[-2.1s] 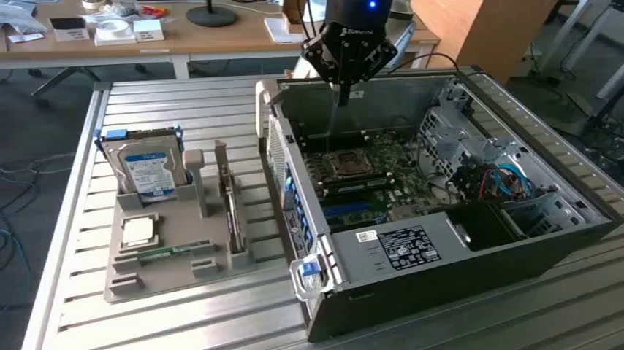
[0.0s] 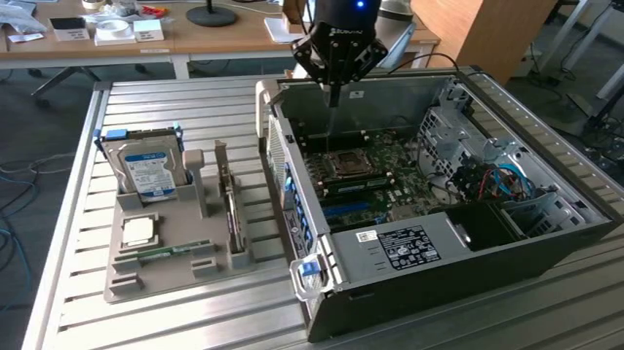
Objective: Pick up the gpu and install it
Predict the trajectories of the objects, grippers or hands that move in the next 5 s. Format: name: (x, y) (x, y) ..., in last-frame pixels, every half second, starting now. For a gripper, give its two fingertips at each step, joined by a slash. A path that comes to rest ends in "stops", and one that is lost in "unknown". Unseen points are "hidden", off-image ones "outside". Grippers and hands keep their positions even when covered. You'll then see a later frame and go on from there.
gripper: (330, 103)/(330, 103) (318, 104)/(318, 104) (307, 105)/(306, 105) (294, 106)/(293, 106) (281, 107)/(280, 107) (269, 109)/(268, 109) (258, 110)/(258, 110) (249, 111)/(249, 111) (240, 112)/(240, 112) (232, 112)/(232, 112) (230, 113)/(229, 113)

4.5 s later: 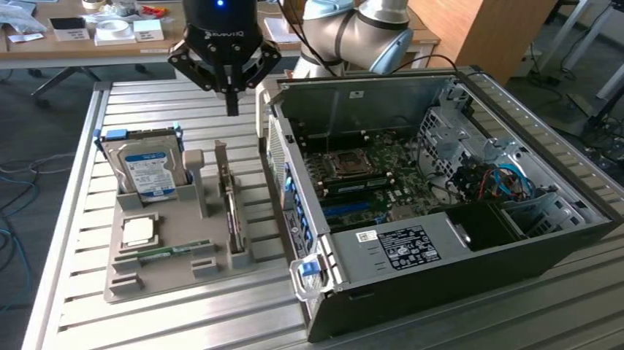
gripper: (232, 112)/(232, 112) (230, 113)/(229, 113) (226, 113)/(225, 113) (223, 114)/(222, 114) (222, 118)/(222, 118) (223, 124)/(222, 124) (224, 131)/(223, 131) (224, 138)/(224, 138) (224, 140)/(224, 140) stops

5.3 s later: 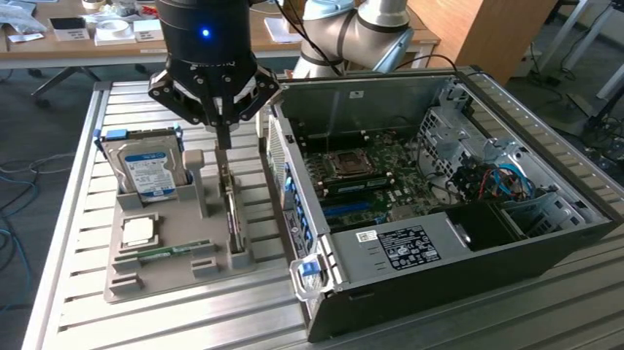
gripper: (225, 145)/(225, 145) (225, 146)/(225, 146) (225, 146)/(225, 146) (226, 146)/(224, 146) (234, 145)/(216, 146) (238, 144)/(211, 146) (238, 145)/(211, 147) (239, 149)/(212, 151) (239, 151)/(212, 153) stops

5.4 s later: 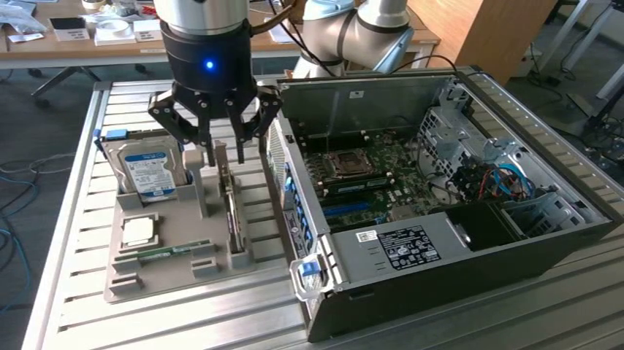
gripper: (239, 159)/(214, 161) (240, 166)/(215, 168) (241, 170)/(216, 173) (240, 171)/(216, 173) (241, 171)/(216, 173) (240, 171)/(215, 174) (238, 174)/(214, 176) (238, 177)/(214, 179) (238, 180)/(214, 183) (238, 185)/(215, 187) (239, 189)/(216, 191)

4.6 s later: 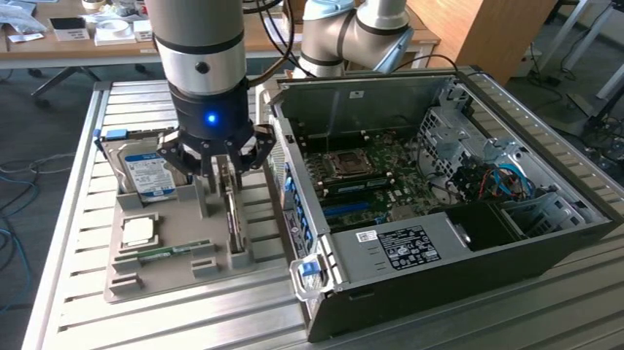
gripper: (238, 185)/(215, 188) (239, 190)/(216, 192) (239, 194)/(216, 196) (239, 196)/(217, 199) (239, 196)/(217, 199) (240, 199)/(217, 202) (240, 201)/(218, 203) (239, 200)/(218, 203) (239, 202)/(218, 205) (240, 205)/(219, 207) (240, 207)/(219, 210)

